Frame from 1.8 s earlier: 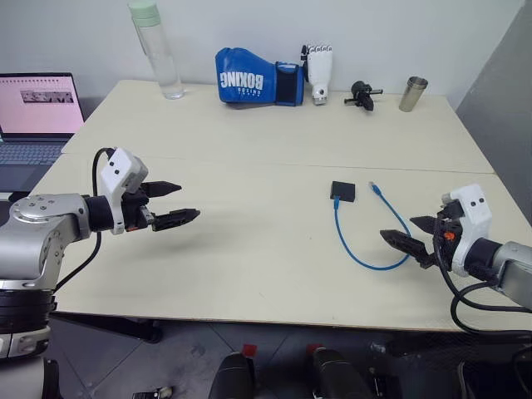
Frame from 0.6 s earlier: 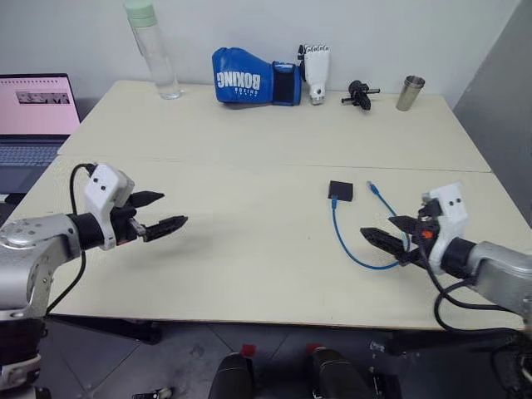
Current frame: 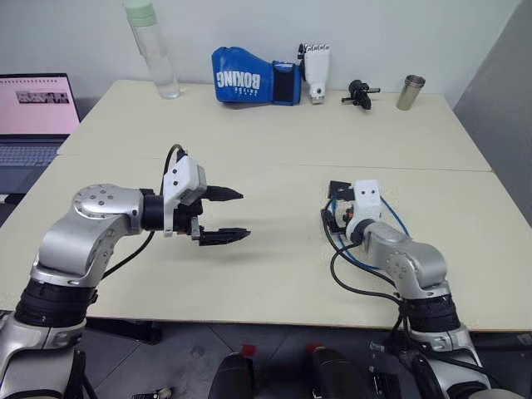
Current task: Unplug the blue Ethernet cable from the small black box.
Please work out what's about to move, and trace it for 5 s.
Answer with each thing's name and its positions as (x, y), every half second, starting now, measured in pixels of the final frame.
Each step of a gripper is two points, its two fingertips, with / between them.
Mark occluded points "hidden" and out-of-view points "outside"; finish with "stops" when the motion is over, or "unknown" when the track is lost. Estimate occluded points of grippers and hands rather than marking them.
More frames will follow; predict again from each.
small black box: (342, 191) (342, 191) (342, 191) (322, 174) (302, 156) (282, 141) (286, 137) (289, 138) (287, 142) stops
blue Ethernet cable: (372, 230) (372, 230) (372, 230) (366, 206) (360, 181) (351, 161) (352, 159) (353, 158) (350, 161) stops
left gripper: (244, 196)/(251, 232) (248, 202)/(254, 238) (249, 201)/(256, 239) (257, 178)/(267, 211) (265, 154)/(279, 184) (280, 131)/(297, 157) (289, 136)/(296, 149) (293, 141)/(296, 149) (292, 145)/(293, 153) stops
right gripper: (349, 198)/(322, 209) (343, 196)/(320, 203) (336, 199)/(329, 201) (325, 178)/(321, 182) (315, 158)/(314, 163) (301, 141)/(302, 148) (306, 136)/(307, 143) (305, 136)/(303, 160) (343, 98)/(340, 128) (311, 134)/(307, 150) (309, 140)/(306, 155)

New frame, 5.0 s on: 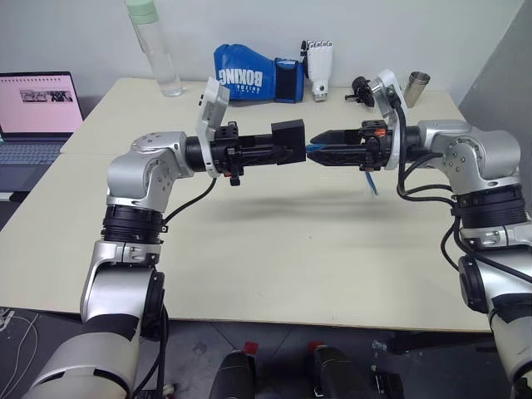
small black box: (288, 142) (289, 144) (290, 145) (291, 146) (293, 148) (291, 149) (281, 146) (266, 143) (252, 139) (232, 147) (221, 164)
blue Ethernet cable: (350, 163) (350, 165) (349, 168) (349, 169) (351, 169) (364, 174) (382, 191) (370, 203) (357, 215) stops
left gripper: (292, 145)/(293, 153) (293, 147)/(294, 154) (294, 148)/(295, 156) (294, 149)/(295, 156) (296, 150)/(297, 158) (294, 152)/(295, 159) (285, 149)/(286, 156) (270, 145)/(272, 153) (256, 142)/(258, 149) (235, 147)/(239, 155) (223, 158)/(230, 168)
right gripper: (309, 140)/(306, 155) (309, 144)/(307, 155) (309, 148)/(307, 155) (309, 150)/(308, 155) (311, 152)/(310, 156) (327, 155)/(326, 160) (349, 166)/(348, 172) (347, 152)/(342, 167) (345, 138)/(335, 163) (331, 143)/(317, 169) (327, 159)/(310, 184)

